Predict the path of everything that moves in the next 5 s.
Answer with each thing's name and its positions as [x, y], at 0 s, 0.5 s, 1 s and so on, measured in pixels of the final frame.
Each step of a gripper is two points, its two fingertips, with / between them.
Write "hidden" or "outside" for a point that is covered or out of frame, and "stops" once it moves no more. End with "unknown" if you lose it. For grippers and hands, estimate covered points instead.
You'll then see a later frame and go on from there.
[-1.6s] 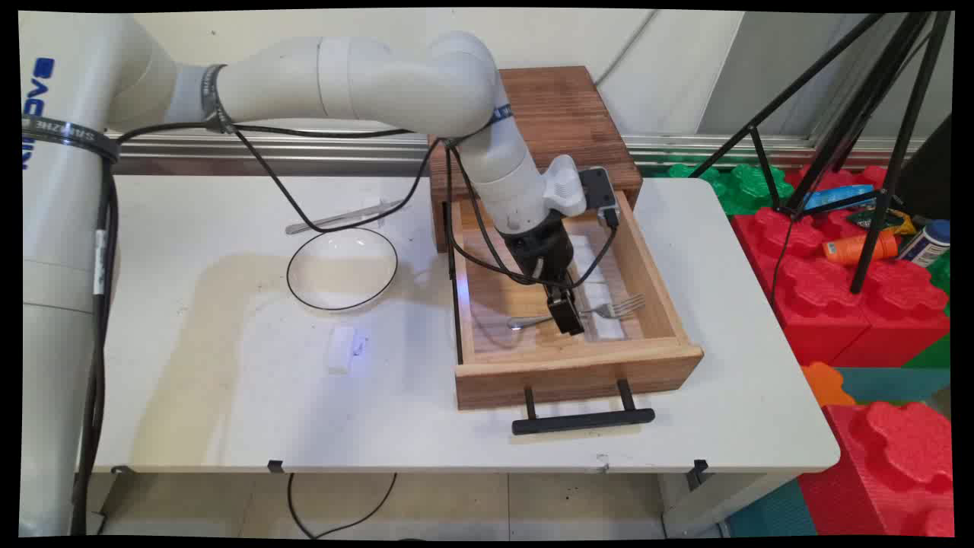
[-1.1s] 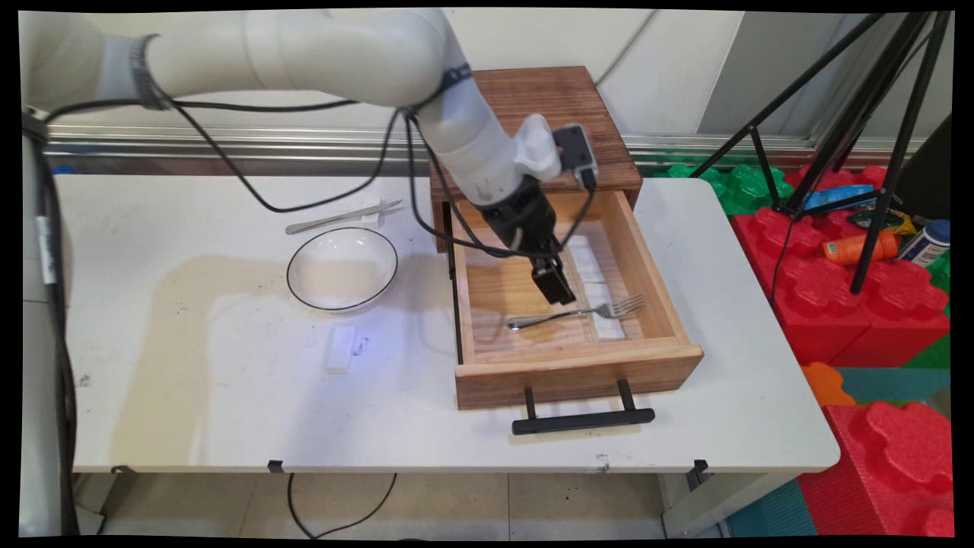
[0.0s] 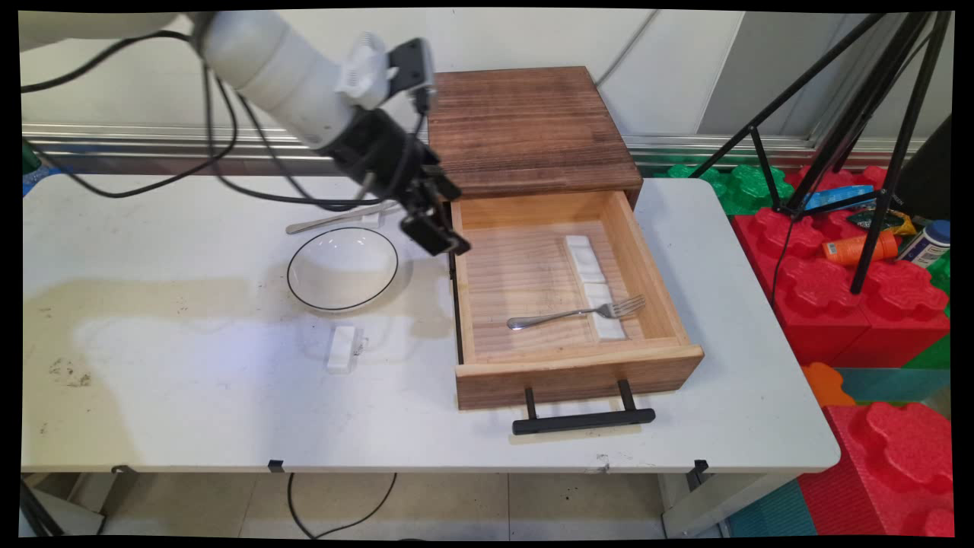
black robot gripper: [461, 250]/[455, 195] [418, 253]/[414, 198] [375, 257]/[374, 201] [355, 240]/[352, 186] [351, 209]/[343, 158] [354, 171]/[341, 124] [351, 163]/[339, 121] [339, 183]/[329, 144] [331, 205]/[324, 171] [334, 220]/[329, 190] [342, 225]/[338, 207]

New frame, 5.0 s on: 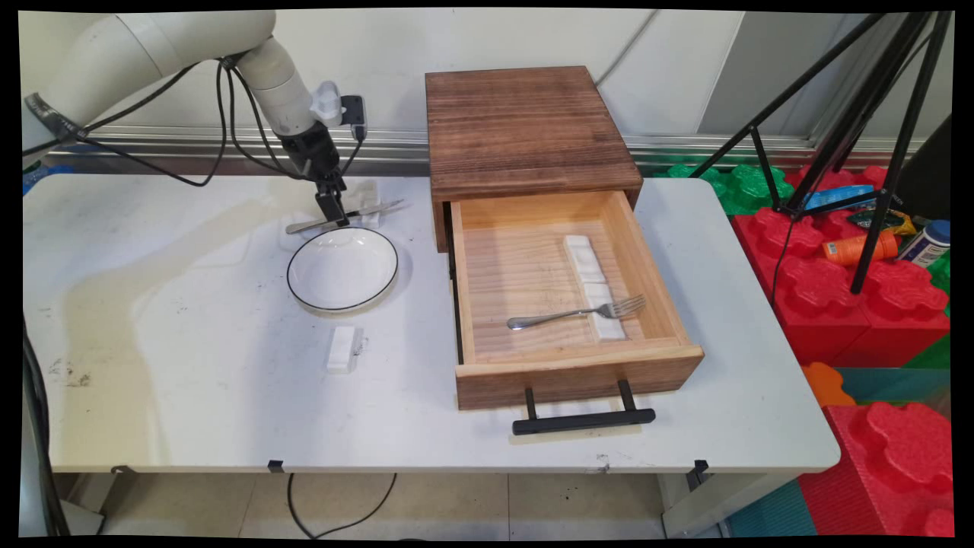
silver table knife: [345, 216] [339, 210] [333, 203] [328, 178] [340, 147] [364, 124] [403, 120] [449, 126] [496, 140] [522, 169] [548, 198]
black robot gripper: [342, 225]/[338, 207] [342, 217]/[338, 203] [341, 208]/[338, 198] [338, 183]/[335, 173] [348, 153]/[345, 143] [373, 130]/[370, 121] [411, 128]/[408, 117] [454, 138]/[451, 126] [501, 151]/[498, 139] [526, 179]/[523, 167] [552, 207]/[549, 196]

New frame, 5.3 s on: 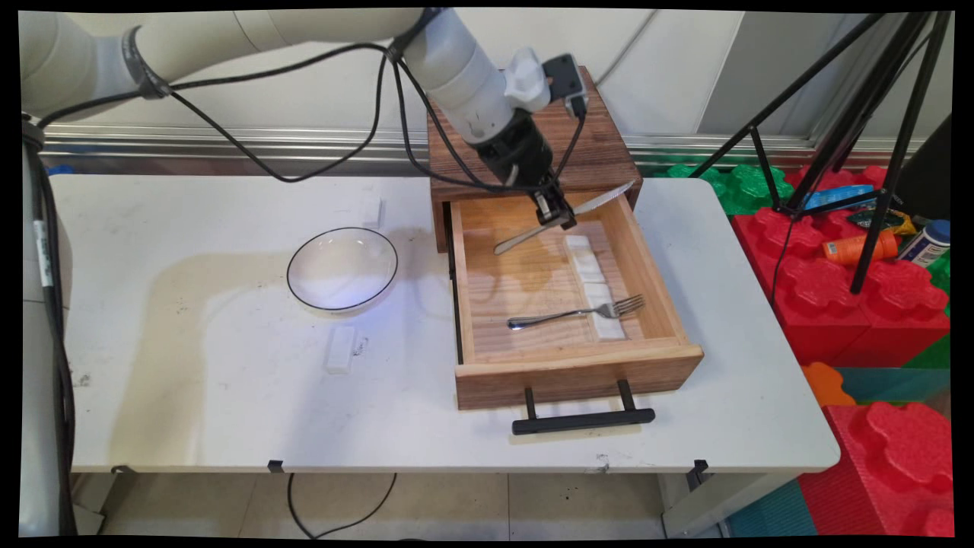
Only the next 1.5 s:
silver table knife: [565, 218] [559, 236] [554, 255] [549, 269]
black robot gripper: [569, 225]/[566, 215] [566, 242]/[563, 232] [564, 258]/[561, 248] [562, 271]/[558, 262]

